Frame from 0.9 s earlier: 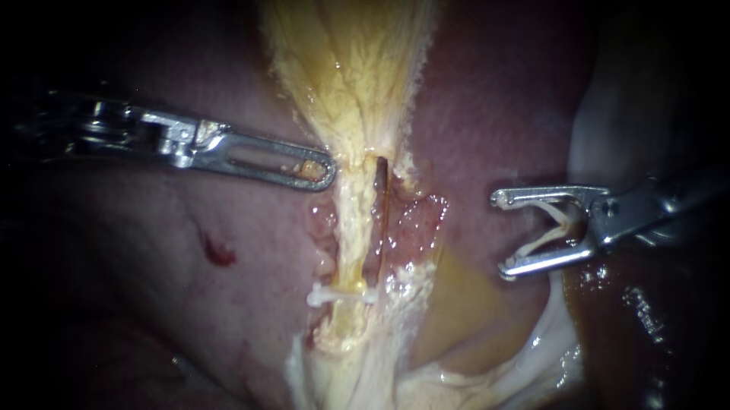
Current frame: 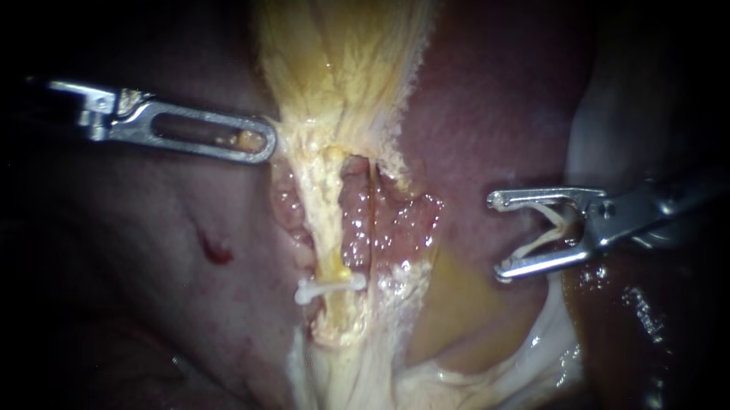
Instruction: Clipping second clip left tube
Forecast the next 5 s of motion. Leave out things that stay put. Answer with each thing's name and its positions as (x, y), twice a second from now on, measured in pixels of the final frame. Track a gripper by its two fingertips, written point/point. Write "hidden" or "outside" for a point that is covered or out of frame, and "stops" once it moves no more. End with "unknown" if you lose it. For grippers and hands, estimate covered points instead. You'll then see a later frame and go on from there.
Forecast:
white surgical clip: (537, 233) (467, 248) (397, 265) (389, 260) (370, 269) (344, 287) (331, 296) (328, 311) stops
white surgical clip: (330, 287) (331, 287) (331, 287) (330, 287) (328, 289) (326, 293) (323, 295) (321, 306) (322, 313) (326, 317) (333, 320)
pale yellow duct: (328, 236) (330, 236) (330, 236) (330, 236) (329, 237) (327, 238) (326, 239) (325, 245) (325, 250) (329, 253) (334, 254)
left gripper: (276, 142)/(271, 147) (279, 142)/(275, 147) (281, 143)/(276, 148) (281, 144)/(276, 149) (284, 144)/(279, 149) (289, 144)/(284, 148) stops
right gripper: (488, 200)/(496, 274) (420, 216)/(423, 293) (357, 239)/(357, 304) (352, 233)/(353, 296) (333, 241)/(336, 304) (304, 259)/(311, 324) (290, 268)/(296, 331) (282, 283)/(297, 350) (280, 293)/(299, 361) (283, 301)/(297, 348) (286, 308)/(292, 326)

